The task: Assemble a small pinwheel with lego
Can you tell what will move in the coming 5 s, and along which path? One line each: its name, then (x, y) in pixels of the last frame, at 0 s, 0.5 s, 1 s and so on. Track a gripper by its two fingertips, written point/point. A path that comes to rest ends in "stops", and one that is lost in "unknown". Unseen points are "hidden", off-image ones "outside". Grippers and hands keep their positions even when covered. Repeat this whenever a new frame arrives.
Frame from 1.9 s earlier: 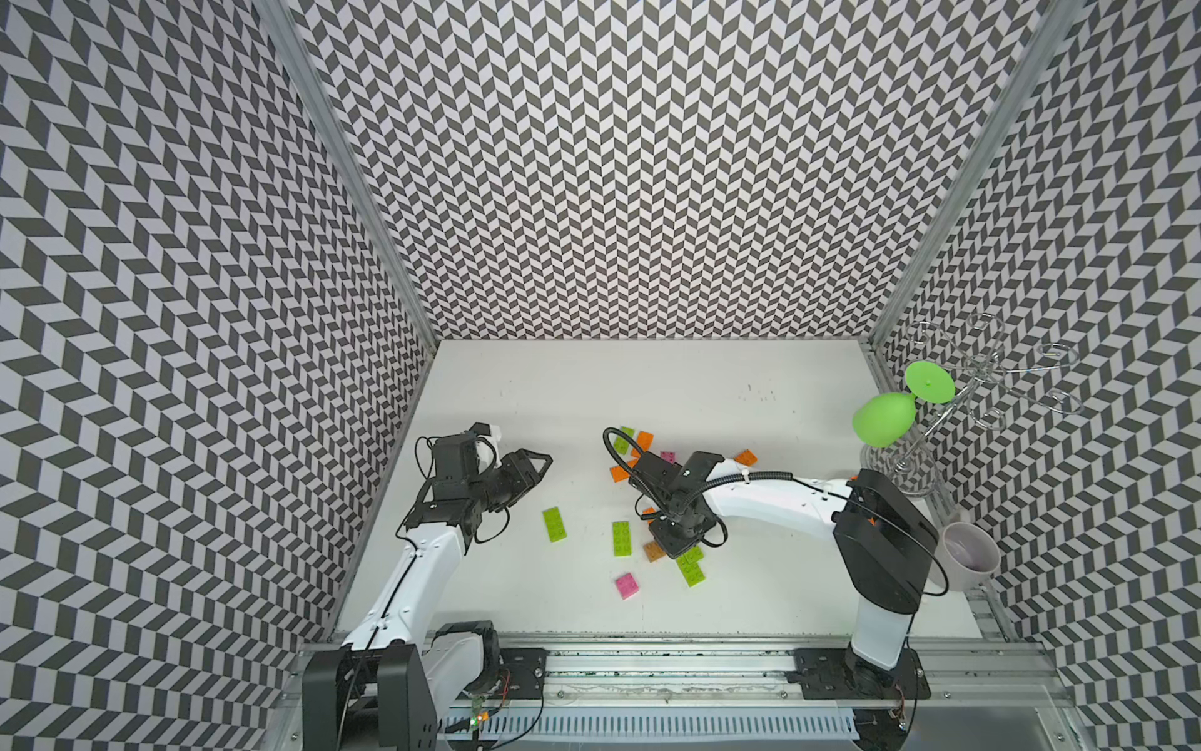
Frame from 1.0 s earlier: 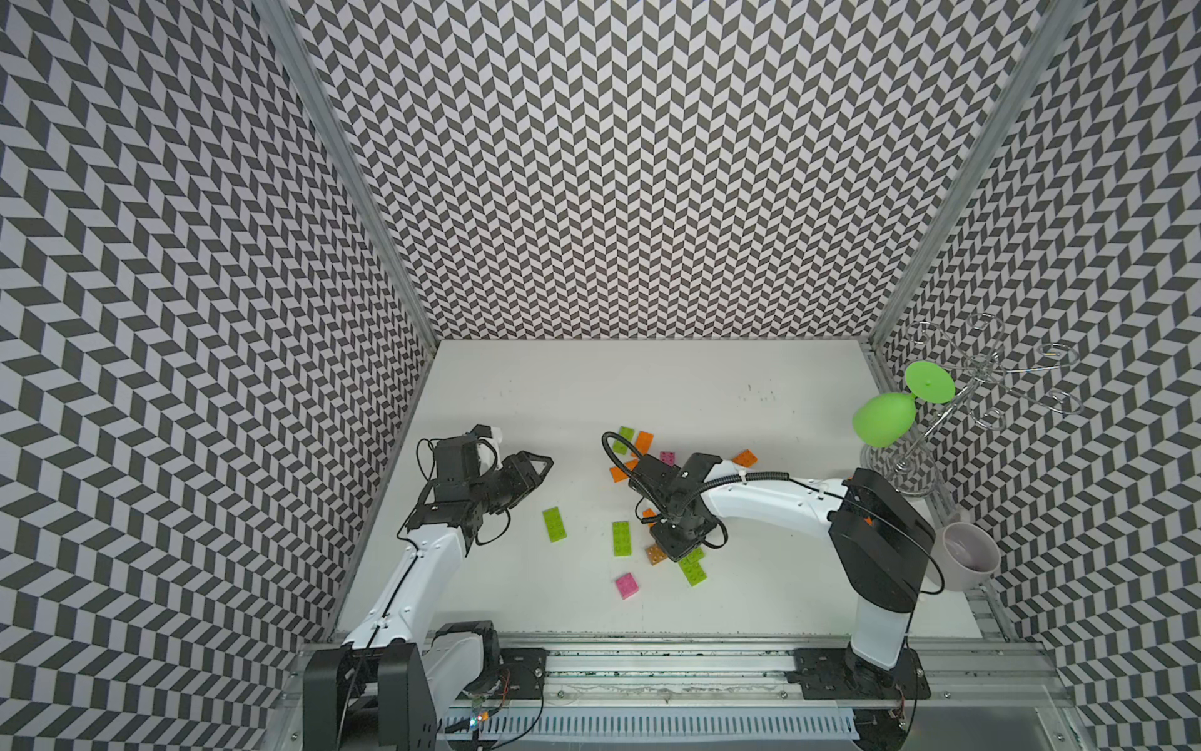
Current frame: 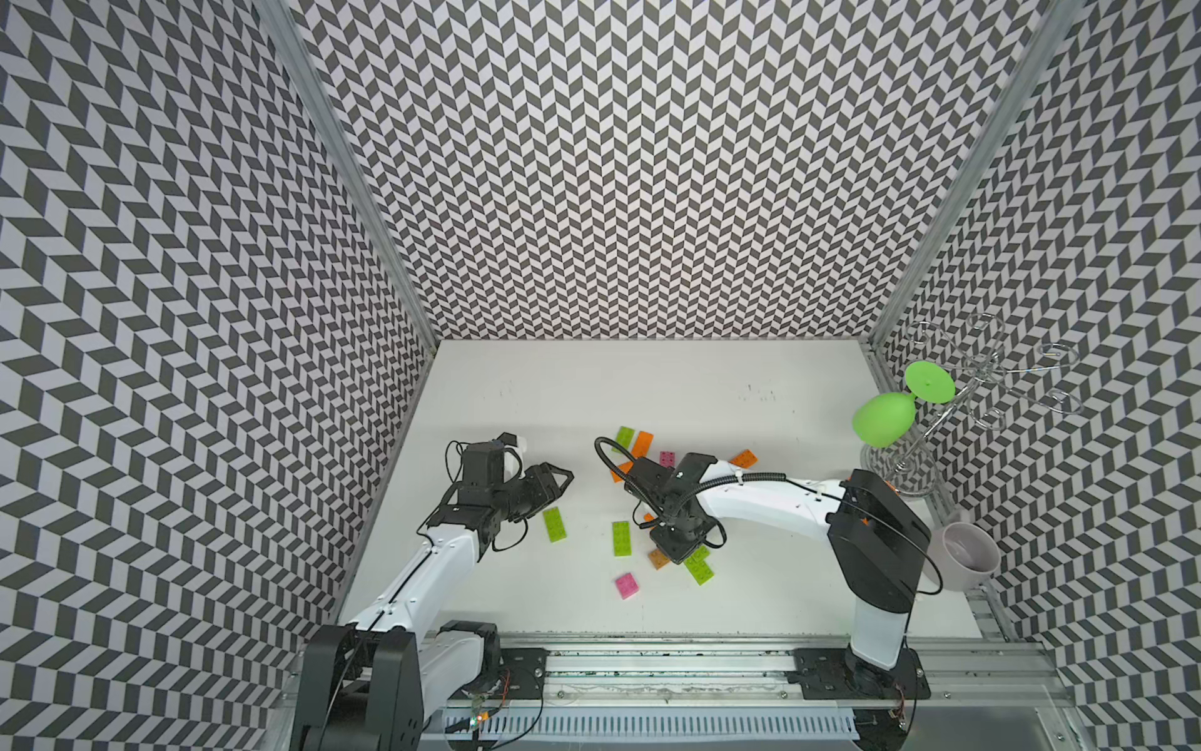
left gripper: (572, 473)/(559, 494) (572, 473)/(559, 494) (572, 473)/(559, 494) (572, 473)/(559, 494) (573, 473)/(559, 493) (574, 472)/(561, 492) (574, 469)/(561, 490) (574, 468)/(561, 490) (574, 467)/(561, 490) (541, 441)/(529, 464) (505, 417)/(494, 440)
right gripper: (672, 559)/(694, 546) (672, 561)/(694, 548) (671, 561)/(694, 547) (670, 558)/(692, 545) (670, 551)/(693, 538) (671, 538)/(695, 528) (670, 534)/(695, 525) (671, 531)/(696, 521) (672, 527)/(696, 515) (645, 549)/(670, 539) (614, 585)/(641, 575)

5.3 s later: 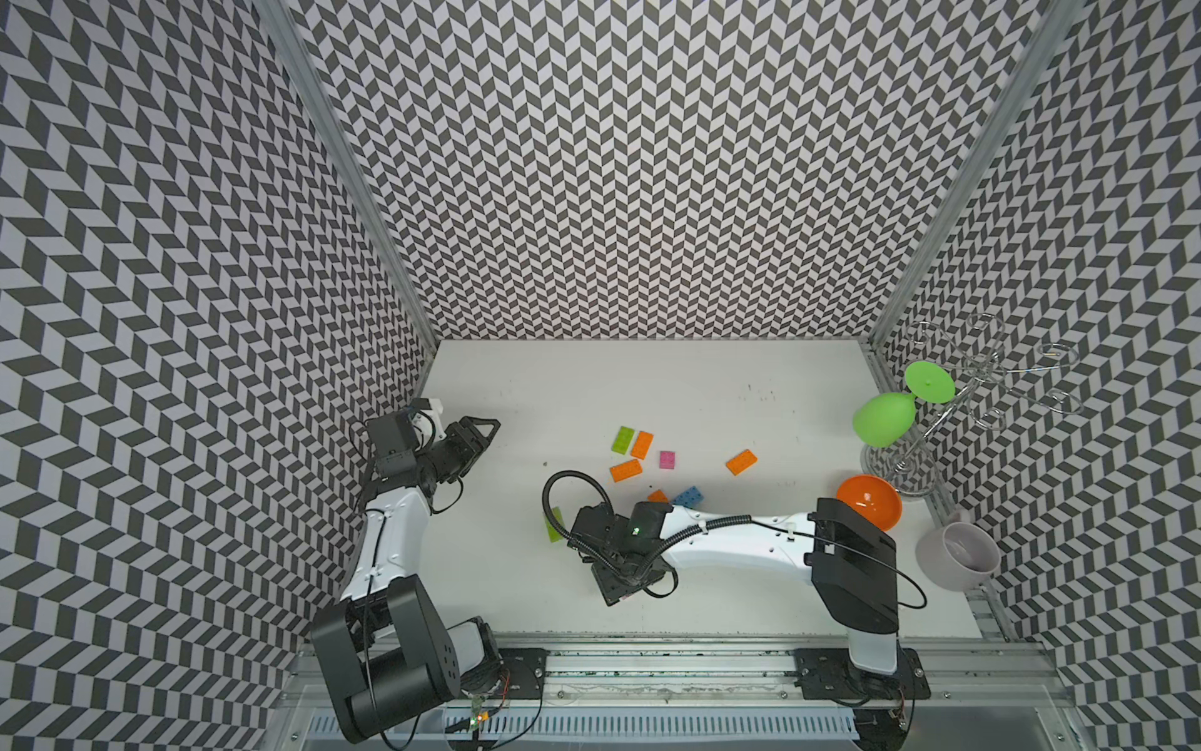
left gripper: (499, 421)/(488, 443) (499, 421)/(488, 443) (544, 431)/(532, 455) (597, 470)/(585, 495) (649, 534)/(637, 560) (646, 529)/(634, 555) (645, 528)/(634, 554) (642, 528)/(631, 555) (634, 524)/(624, 552) (628, 519)/(618, 547) (624, 515)/(615, 544)
right gripper: (608, 601)/(636, 590) (610, 603)/(634, 591) (639, 565)/(664, 555) (664, 534)/(687, 524) (677, 517)/(700, 505) (676, 519)/(698, 507) (676, 520)/(698, 509) (675, 520)/(698, 509) (671, 519)/(696, 511) (671, 513)/(697, 508) (677, 491)/(704, 489)

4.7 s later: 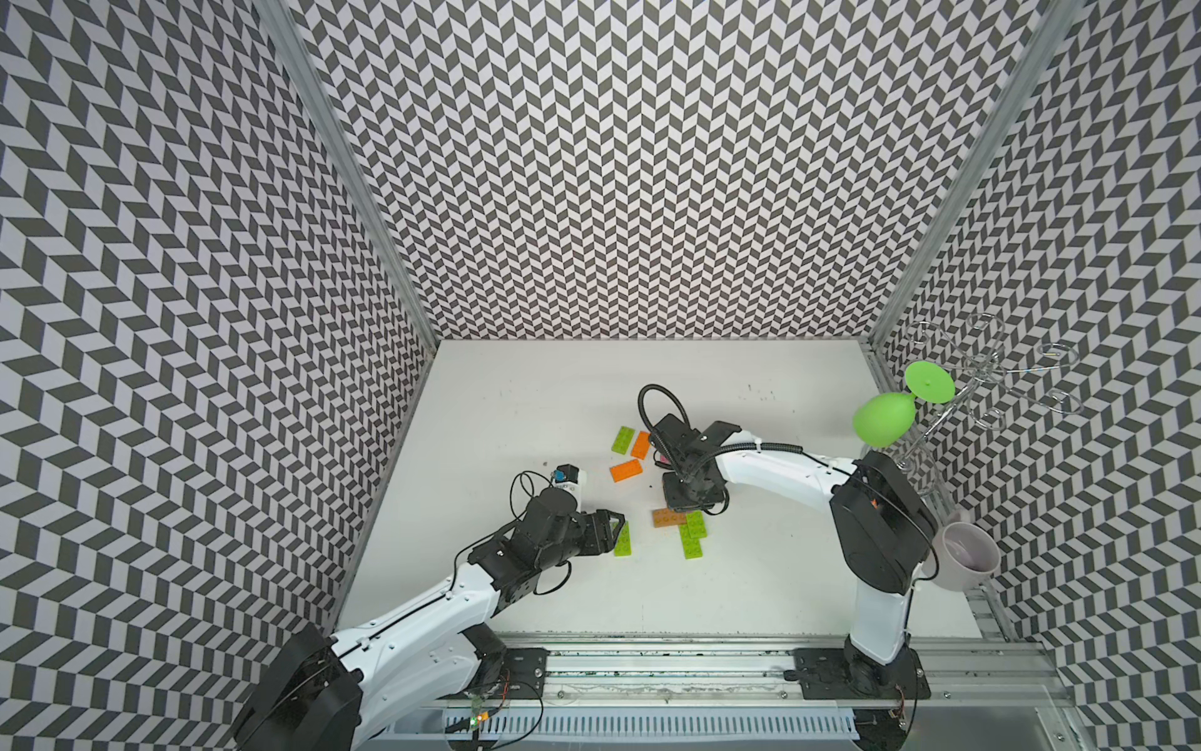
multicolour lego pinwheel assembly: (685, 520) (694, 492) (710, 467) (703, 439) (699, 433) stops
small pink lego brick: hidden (696, 477) hidden (700, 424) stops
orange lego brick: hidden (741, 462) (741, 462) (744, 460) (745, 460) (745, 460) (745, 460) (745, 461) (745, 462) (748, 465) (716, 536)
left gripper: (625, 516)/(616, 544) (623, 515)/(614, 543) (622, 513)/(612, 541) (623, 508)/(613, 535) (624, 506)/(614, 533) (625, 504)/(615, 532) (629, 480)/(621, 505) (661, 420)/(656, 443) (659, 398)/(656, 419) (657, 401)/(652, 421) (634, 448)/(626, 472)
right gripper: (672, 509)/(698, 507) (681, 479)/(707, 477) (694, 457)/(720, 455) (689, 430)/(715, 428) (686, 422)/(712, 420) (685, 418)/(712, 416) (712, 420)/(737, 423) (734, 448)/(757, 458) (733, 455)/(757, 467) (735, 462)/(759, 471) (703, 540)/(727, 539)

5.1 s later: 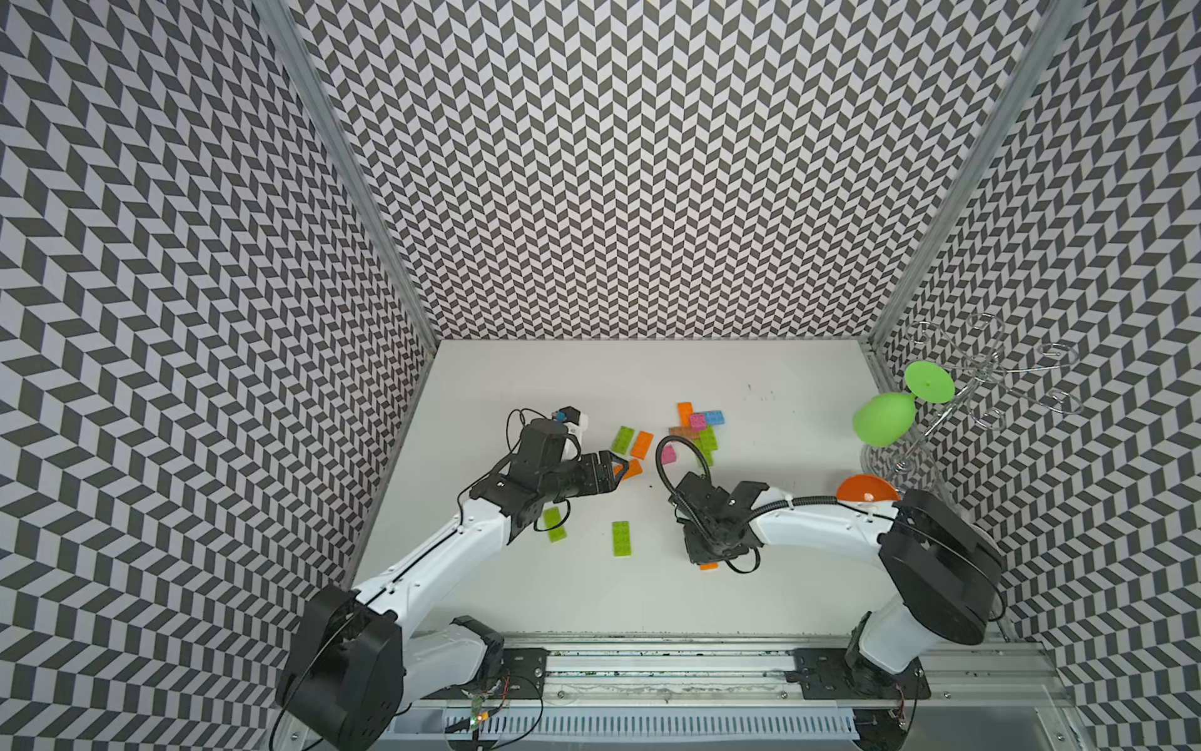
green lego brick: (621, 539) (621, 539) (621, 539) (621, 539) hidden hidden hidden hidden (694, 531) stops
left gripper: (629, 460)/(619, 484) (621, 473)/(610, 498) (524, 436)/(512, 460) (520, 437)/(507, 462) (570, 456)/(557, 480) (609, 471)/(596, 494) (607, 470)/(594, 492) (602, 469)/(590, 491) (581, 466)/(578, 487) (570, 467)/(567, 488) (570, 467)/(567, 488)
right gripper: (694, 559)/(719, 556) (689, 573)/(715, 569) (608, 529)/(636, 524) (608, 554)/(632, 548) (641, 540)/(666, 536) (670, 531)/(694, 527) (679, 538)/(704, 534) (682, 534)/(707, 530) (660, 485)/(686, 483) (610, 462)/(634, 456) (610, 474)/(633, 467)

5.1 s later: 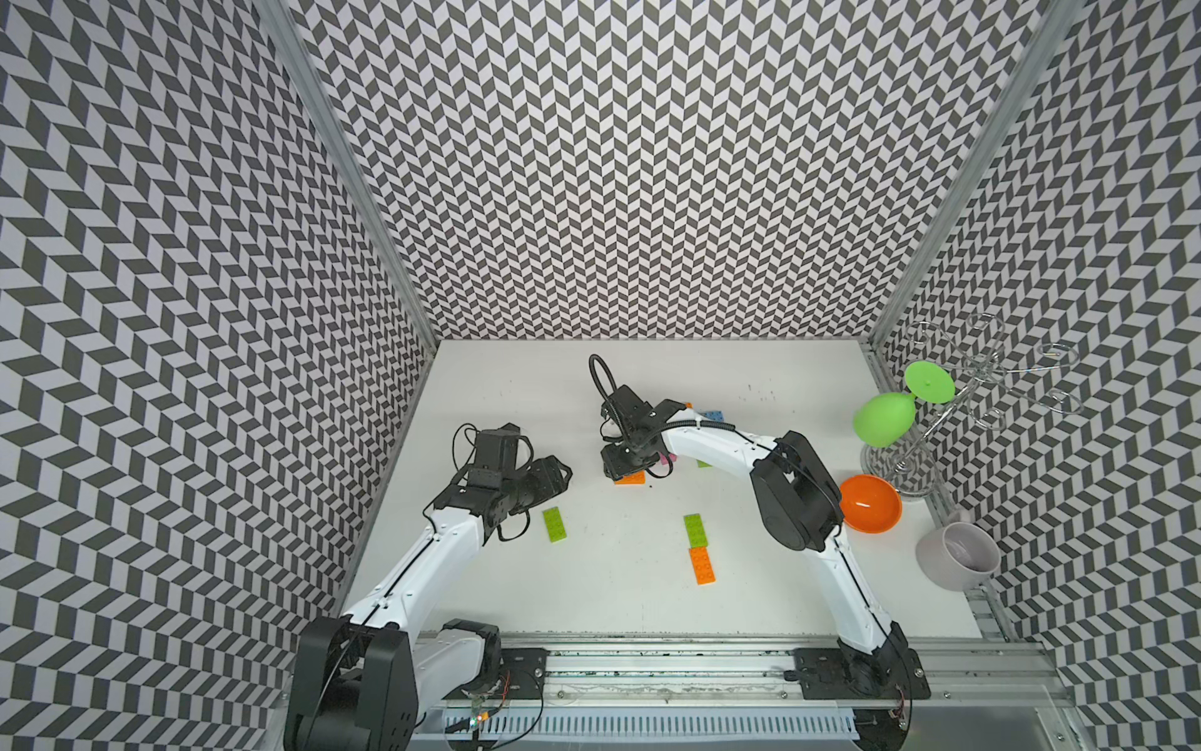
orange lego brick: (629, 477) (634, 490) (634, 490) (634, 490) (634, 490) (634, 490) (634, 490) (672, 488) (734, 483) (747, 483) (747, 483)
left gripper: (570, 467)/(567, 488) (582, 475)/(574, 496) (560, 471)/(544, 494) (546, 464)/(535, 488) (546, 463)/(535, 488) (546, 462)/(534, 486) (544, 464)/(533, 486) (565, 469)/(552, 491) (599, 479)/(583, 500) (592, 461)/(579, 482) (494, 454)/(484, 478)
right gripper: (610, 477)/(632, 469) (627, 499)/(649, 494) (626, 489)/(650, 486) (621, 494)/(647, 490) (620, 496)/(646, 490) (615, 499)/(641, 491) (614, 503)/(640, 494) (636, 503)/(662, 495) (674, 502)/(700, 497) (663, 473)/(689, 471) (558, 526)/(584, 518)

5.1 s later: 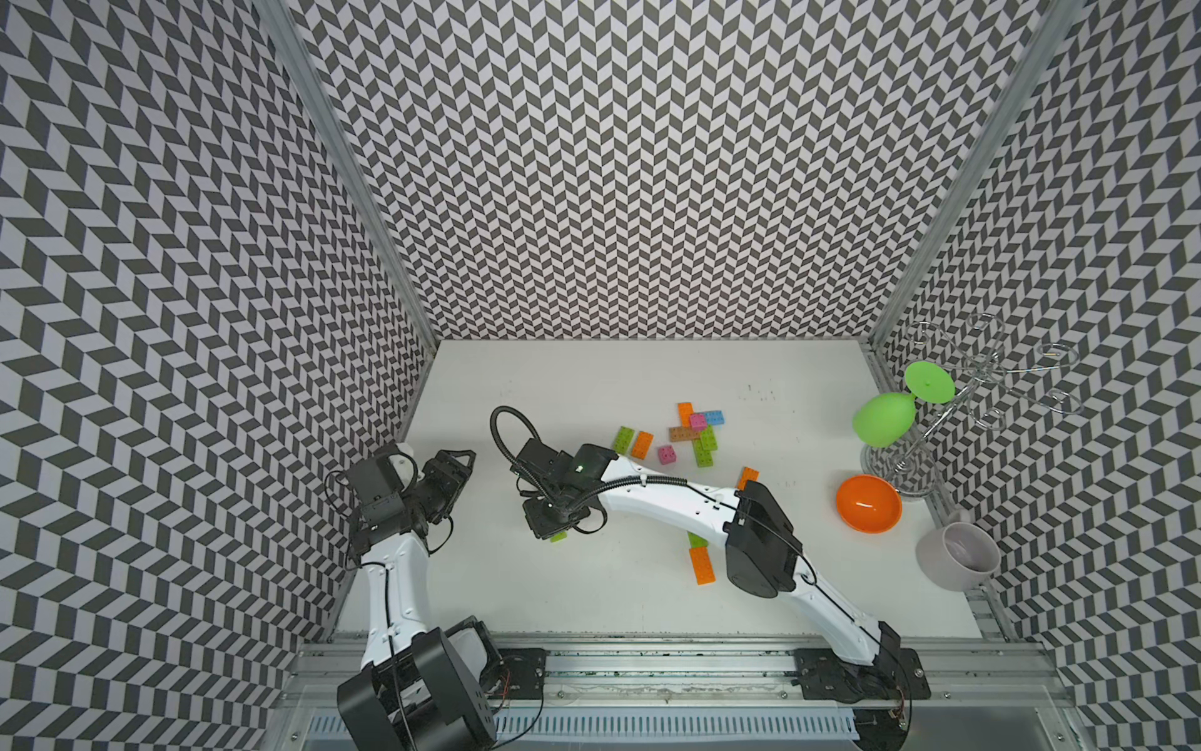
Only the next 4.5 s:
green lego brick: (554, 524) (554, 524) (554, 524) (579, 533) (624, 552) (637, 559) (636, 559) (637, 559) (640, 557) (647, 551)
left gripper: (475, 452)/(465, 477) (482, 454)/(471, 479) (482, 454)/(471, 479) (494, 456)/(483, 480) (528, 465)/(516, 487) (539, 474)/(527, 496) (519, 471)/(508, 494) (519, 471)/(507, 494) (524, 471)/(512, 494) (536, 470)/(522, 494)
right gripper: (537, 537)/(563, 528) (540, 531)/(567, 524) (539, 533)/(565, 524) (568, 544)/(592, 534) (614, 564)/(638, 555) (622, 573)/(647, 563) (617, 577)/(644, 566) (620, 575)/(646, 564) (626, 568)/(651, 557) (631, 561)/(656, 549)

